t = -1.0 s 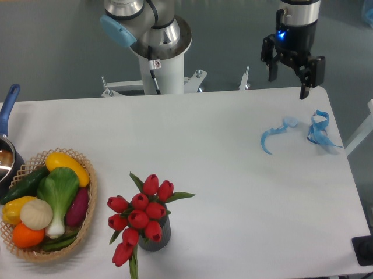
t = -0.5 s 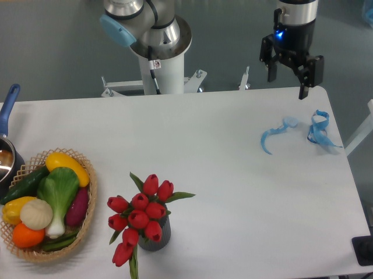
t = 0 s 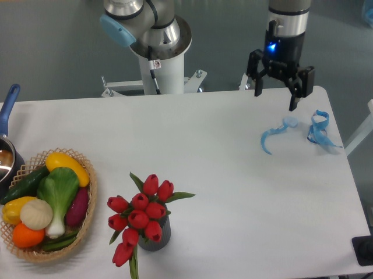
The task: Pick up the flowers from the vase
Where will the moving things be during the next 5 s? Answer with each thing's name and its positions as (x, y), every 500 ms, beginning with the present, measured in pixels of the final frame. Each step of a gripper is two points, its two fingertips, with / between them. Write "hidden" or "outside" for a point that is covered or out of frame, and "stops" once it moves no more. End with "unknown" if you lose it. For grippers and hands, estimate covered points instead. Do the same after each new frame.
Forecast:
red tulip bouquet: (142, 217) (142, 217) (142, 217) (142, 217) (142, 217) (142, 217) (142, 217) (140, 217) (141, 214) (142, 205) (152, 195)
gripper: (287, 109)/(255, 96) (253, 143)/(220, 128) (205, 177)/(175, 155) (167, 195)/(141, 168) (169, 213)/(143, 184) (169, 220)/(144, 191) (158, 227)/(134, 197) (146, 226)/(131, 207) (145, 221)/(134, 208) (143, 212)/(129, 198) (153, 211)/(135, 196)

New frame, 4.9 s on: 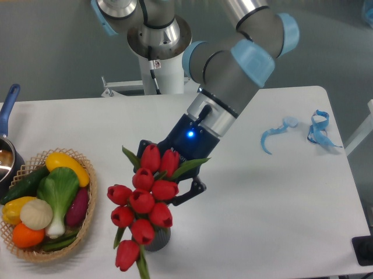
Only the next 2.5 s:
red tulip bouquet: (147, 199) (168, 183) (221, 164) (276, 151) (300, 147) (313, 144)
gripper: (146, 212)/(130, 197) (167, 199)/(147, 186) (200, 183)/(178, 171) (291, 162)/(267, 154) (299, 163)/(276, 154) (298, 162)/(276, 154)

